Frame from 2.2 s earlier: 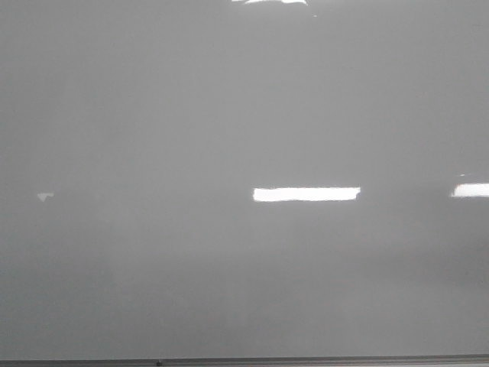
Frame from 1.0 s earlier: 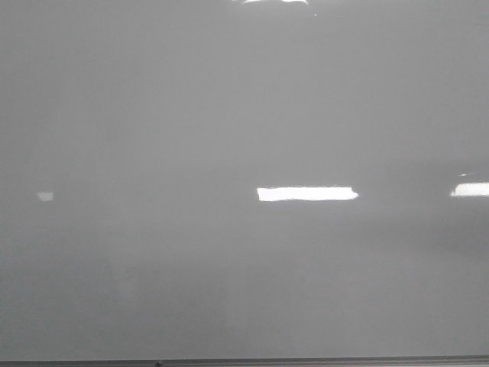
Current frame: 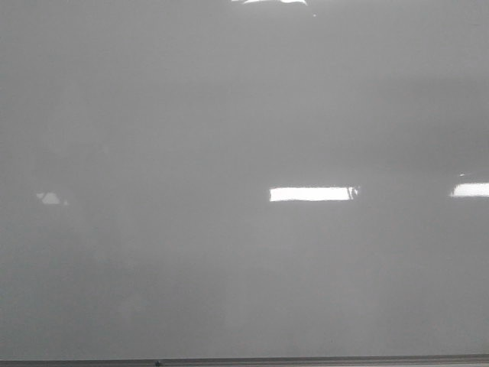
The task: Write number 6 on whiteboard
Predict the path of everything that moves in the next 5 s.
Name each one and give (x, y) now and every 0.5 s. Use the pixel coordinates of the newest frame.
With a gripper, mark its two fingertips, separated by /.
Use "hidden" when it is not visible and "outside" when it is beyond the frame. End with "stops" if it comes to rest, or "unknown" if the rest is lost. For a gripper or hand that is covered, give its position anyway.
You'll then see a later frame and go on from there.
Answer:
white marker with black taped end: hidden hidden hidden hidden hidden (133, 102) (240, 76) (254, 69) (255, 72) (379, 51) (428, 51)
left gripper: outside outside outside outside outside (92, 148)/(112, 131) (183, 137)/(207, 119) (204, 127)/(228, 107) (205, 131)/(228, 112) (231, 148)/(257, 124) (213, 89)/(236, 63)
right gripper: outside outside outside outside outside outside (348, 86)/(370, 15) (264, 82)/(279, 42) (284, 68)/(280, 32) (411, 48)/(404, 15) (465, 47)/(459, 14)

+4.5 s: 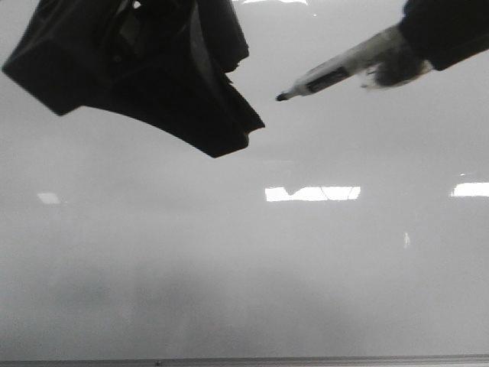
white marker with black taped end: (385, 50) (428, 51) (346, 28) (276, 26) (224, 126) (229, 118) (244, 114) (221, 90) (199, 69) (194, 65) (131, 89)
left gripper: (232, 148)/(258, 125) (212, 87)/(235, 61) outside outside outside outside outside outside (147, 120)/(152, 57) (163, 113)/(168, 71) (107, 133)/(114, 105)
right gripper: (416, 47)/(410, 14) (464, 47)/(458, 14) (370, 31)/(364, 7) (288, 30)/(281, 11) (223, 129)/(229, 115) (230, 122)/(237, 107) (267, 123)/(266, 93) (253, 101)/(247, 63) (237, 82)/(227, 37) (231, 79)/(221, 33) (350, 87)/(350, 36)

